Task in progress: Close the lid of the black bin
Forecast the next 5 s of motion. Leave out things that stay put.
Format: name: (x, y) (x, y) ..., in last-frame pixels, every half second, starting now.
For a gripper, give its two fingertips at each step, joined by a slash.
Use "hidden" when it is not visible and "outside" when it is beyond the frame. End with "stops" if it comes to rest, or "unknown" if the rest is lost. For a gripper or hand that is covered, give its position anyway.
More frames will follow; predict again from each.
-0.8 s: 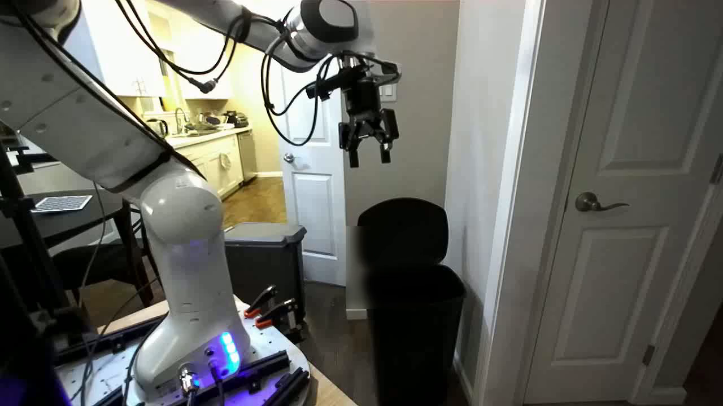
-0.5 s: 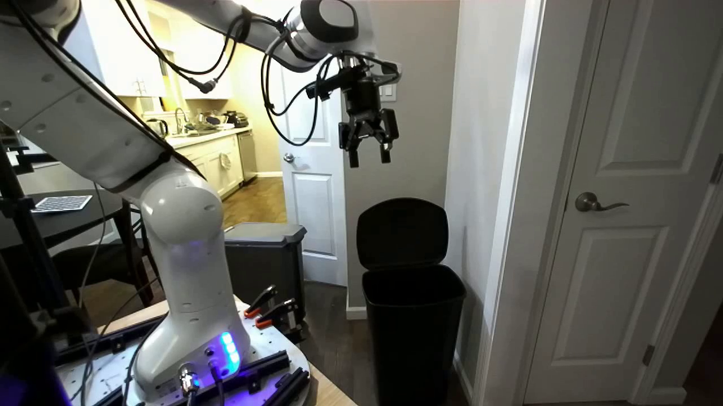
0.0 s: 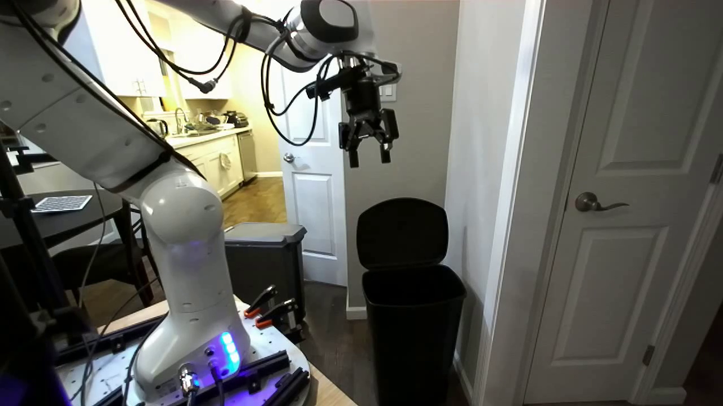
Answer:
gripper: (385, 163)/(357, 168) (379, 174)/(350, 178) (374, 187)/(346, 192) (371, 188)/(345, 193) (371, 189)/(345, 194) (371, 189)/(345, 194) (377, 200)/(352, 204) (392, 202)/(369, 205) (392, 197)/(371, 197) stops

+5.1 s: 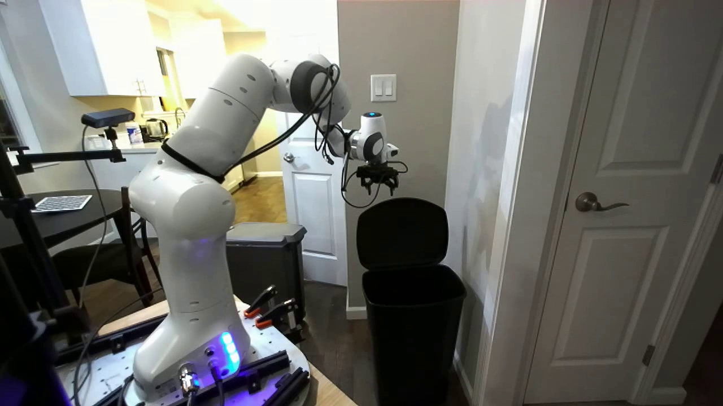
gripper: (391, 195)/(371, 194) (390, 196)/(371, 195) (393, 197)/(374, 197) (394, 199)/(375, 199) (401, 199)/(382, 201) (401, 202)/(380, 204) (400, 203)/(380, 206) (403, 192)/(383, 196) (395, 191)/(376, 194) (397, 201)/(378, 203) (402, 204)/(382, 205)

